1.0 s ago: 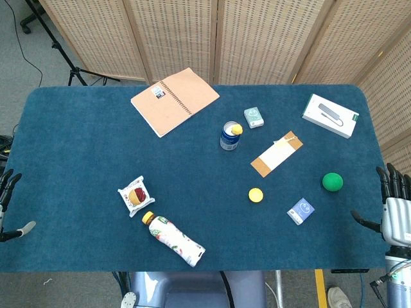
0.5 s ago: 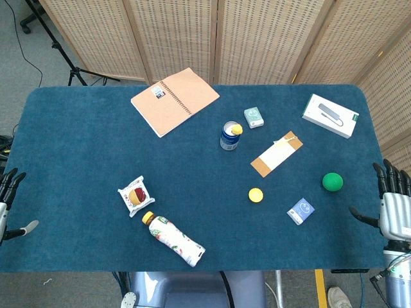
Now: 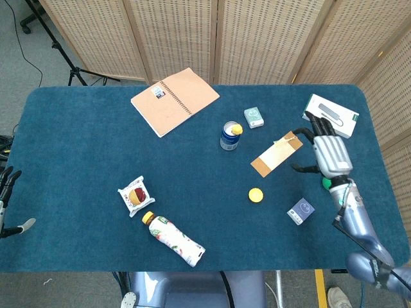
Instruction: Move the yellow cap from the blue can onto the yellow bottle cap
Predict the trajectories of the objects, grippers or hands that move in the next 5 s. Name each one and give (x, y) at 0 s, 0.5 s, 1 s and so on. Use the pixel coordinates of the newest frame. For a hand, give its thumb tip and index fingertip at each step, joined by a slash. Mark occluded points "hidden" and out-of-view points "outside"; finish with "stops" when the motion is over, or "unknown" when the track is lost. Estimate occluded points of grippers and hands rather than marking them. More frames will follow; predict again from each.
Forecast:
small yellow cap: (237, 130) (237, 130) (237, 130) (237, 130) (235, 130) (232, 130) (272, 182) (261, 191) (260, 195) stops
left robot hand: (35, 219)/(21, 171) (31, 214)/(15, 167) (31, 212)/(15, 166) (31, 212)/(15, 165) (31, 212)/(16, 165) (33, 213)/(18, 166) (36, 215)/(23, 167) stops
right robot hand: (292, 166)/(293, 132) (252, 141)/(253, 117) (241, 137)/(242, 122) (236, 135)/(237, 123) (234, 134)/(235, 124) (233, 136)/(232, 124) (274, 187)/(271, 176) (262, 196)/(259, 185) (260, 200)/(259, 189) (259, 201)/(257, 190) (258, 201)/(255, 189)

